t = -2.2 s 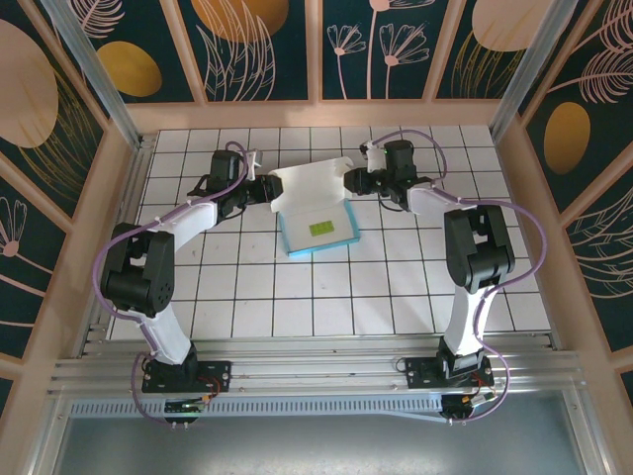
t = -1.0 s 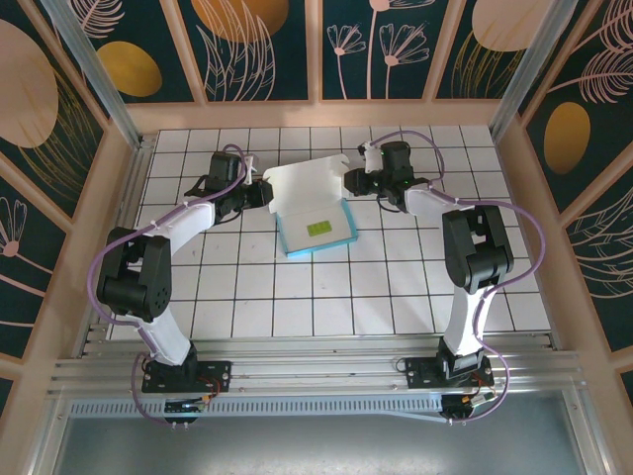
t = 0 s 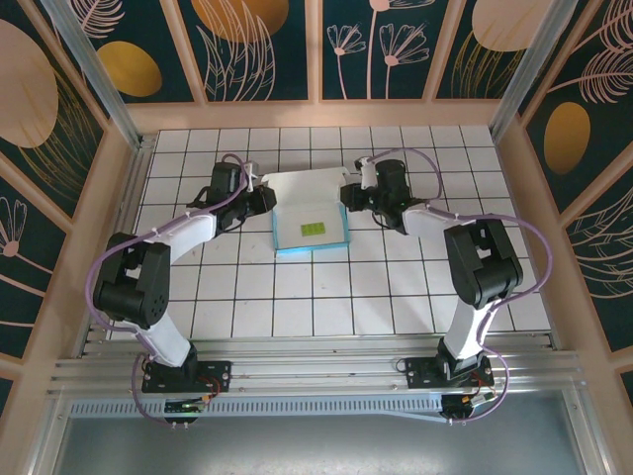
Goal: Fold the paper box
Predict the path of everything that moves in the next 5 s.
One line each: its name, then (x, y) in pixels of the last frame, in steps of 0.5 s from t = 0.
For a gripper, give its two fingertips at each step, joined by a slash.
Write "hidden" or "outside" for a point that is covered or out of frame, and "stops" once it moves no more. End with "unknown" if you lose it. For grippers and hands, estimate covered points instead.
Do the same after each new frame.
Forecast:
robot's left gripper: (271, 198)/(274, 197) (273, 216)/(277, 215) (263, 220)/(272, 218) (237, 189)/(253, 184) (251, 175)/(270, 174) (259, 183)/(274, 183) (259, 191)/(275, 188) (263, 193)/(278, 188) (266, 195)/(282, 190) (266, 197)/(281, 192) (265, 203)/(281, 198)
robot's right gripper: (341, 192)/(344, 191) (338, 212)/(341, 211) (338, 211)/(352, 209) (342, 180)/(360, 177) (335, 176)/(349, 174) (332, 180)/(343, 178) (327, 182)/(340, 182) (326, 185)/(341, 187) (326, 185)/(340, 189) (326, 184)/(339, 190) (326, 195)/(339, 201)

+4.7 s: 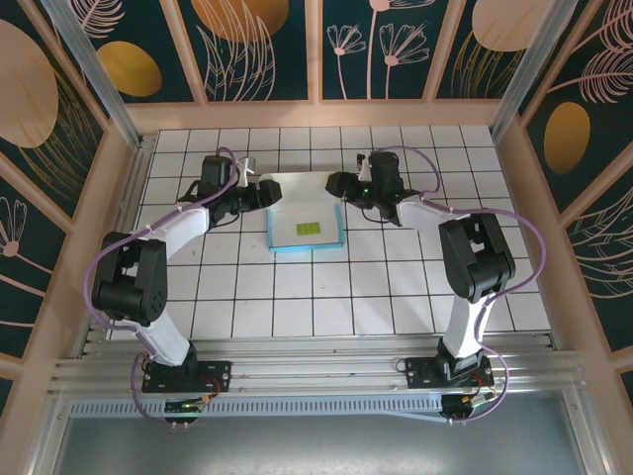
robot's left gripper: (266, 197)/(281, 192) (265, 205)/(281, 200) (265, 208)/(280, 203) (265, 221)/(281, 216) (247, 203)/(265, 201) (249, 179)/(271, 181) (258, 187)/(275, 187) (261, 198)/(277, 197) (262, 200)/(278, 198) (262, 207)/(278, 205) (266, 217)/(282, 216)
robot's right gripper: (327, 185)/(340, 192) (325, 199)/(338, 204) (324, 202)/(337, 207) (324, 213)/(339, 216) (332, 199)/(354, 197) (322, 178)/(340, 173) (323, 183)/(337, 181) (320, 187)/(335, 187) (320, 190)/(334, 192) (321, 199)/(334, 201) (321, 215)/(335, 217)

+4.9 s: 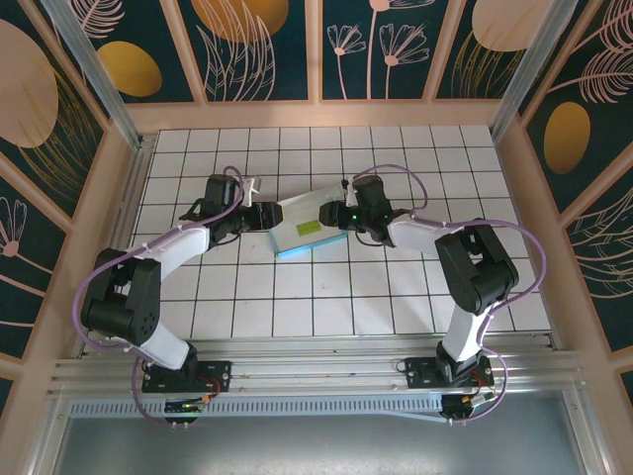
blue and white paper box: (307, 221) (303, 210) (302, 206) (302, 206) (302, 206) (301, 205) (297, 204) (296, 212) (295, 213) (294, 218) (292, 223)
green toy brick: (308, 228) (308, 228) (308, 228) (308, 228) (308, 228) (306, 226) (299, 217) (297, 214) stops
robot's left gripper: (266, 215)/(282, 213) (266, 222)/(281, 221) (253, 210)/(271, 209) (247, 191)/(266, 190) (251, 186)/(264, 186) (255, 190)/(263, 190) (254, 193)/(261, 193) (255, 198)/(262, 197) (257, 201)/(263, 200) (257, 208)/(264, 207) (259, 223)/(267, 221)
robot's right gripper: (321, 214)/(336, 215) (323, 217)/(339, 217) (330, 182)/(352, 177) (328, 179)/(339, 175) (330, 172)/(337, 169) (328, 172)/(330, 172) (326, 178)/(327, 177) (328, 189)/(329, 188) (327, 190)/(329, 190) (326, 207)/(329, 207) (326, 215)/(331, 214)

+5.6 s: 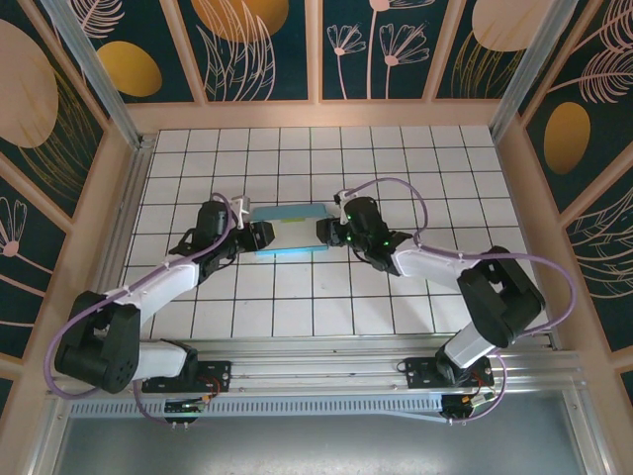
robot's left gripper: (260, 232)/(273, 229) (242, 212)/(255, 208) (245, 209)/(258, 204) (252, 231)/(260, 227) (247, 231)/(257, 227) (248, 232)/(258, 228) (258, 239)/(265, 236) (258, 240)/(265, 237) (245, 221)/(260, 215) (259, 230)/(261, 230) (249, 231)/(266, 226)
robot's right gripper: (320, 225)/(334, 222) (328, 204)/(345, 206) (321, 200)/(332, 205) (326, 219)/(335, 224) (325, 210)/(338, 215) (323, 214)/(335, 218) (322, 221)/(329, 223) (324, 229)/(331, 231) (321, 214)/(336, 218) (325, 225)/(332, 227) (322, 217)/(333, 220)

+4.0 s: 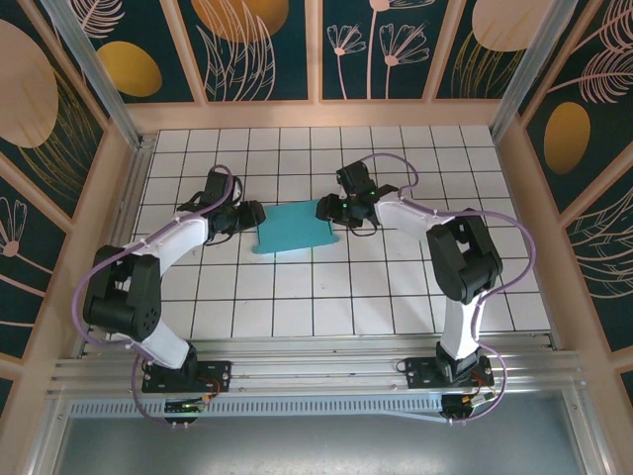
blue and white paper box: (294, 226) (294, 226) (294, 227) (295, 227) (297, 225) (298, 224) (298, 220) (294, 210) (293, 205) (295, 203) (297, 201)
robot's left gripper: (245, 221)/(260, 215) (259, 230)/(261, 230) (249, 231)/(266, 226) (257, 233)/(275, 225) (247, 217)/(269, 205) (258, 233)/(275, 220) (271, 230)/(275, 224) (267, 218)/(271, 212) (267, 213)/(270, 208) (265, 210)/(268, 204) (253, 201)/(264, 187)
robot's right gripper: (321, 214)/(336, 218) (325, 225)/(332, 227) (322, 217)/(333, 220) (324, 219)/(329, 221) (329, 219)/(332, 220) (330, 218)/(333, 220) (331, 216)/(337, 220) (315, 216)/(335, 200) (305, 239)/(313, 208) (307, 211)/(309, 199) (315, 211)/(318, 202)

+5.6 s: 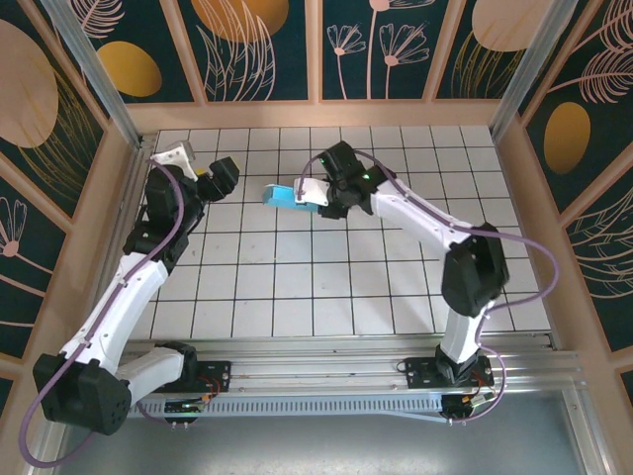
blue and white paper box: (300, 199) (298, 203) (296, 207) stops
robot's left gripper: (203, 170)/(229, 160) (213, 190)/(239, 181) (216, 197)/(243, 193) (218, 197)/(246, 194) (223, 188)/(249, 188) (238, 194)/(259, 196) (238, 195)/(256, 197) (240, 196)/(252, 197) (242, 197)/(253, 198) (246, 194)/(255, 195) (246, 194)/(256, 195)
robot's right gripper: (322, 207)/(323, 198) (313, 227)/(314, 209) (313, 219)/(316, 200) (312, 210)/(316, 191) (307, 193)/(318, 175) (339, 195)/(355, 192) (333, 199)/(343, 197) (334, 200)/(339, 199) (332, 198)/(335, 197) stops

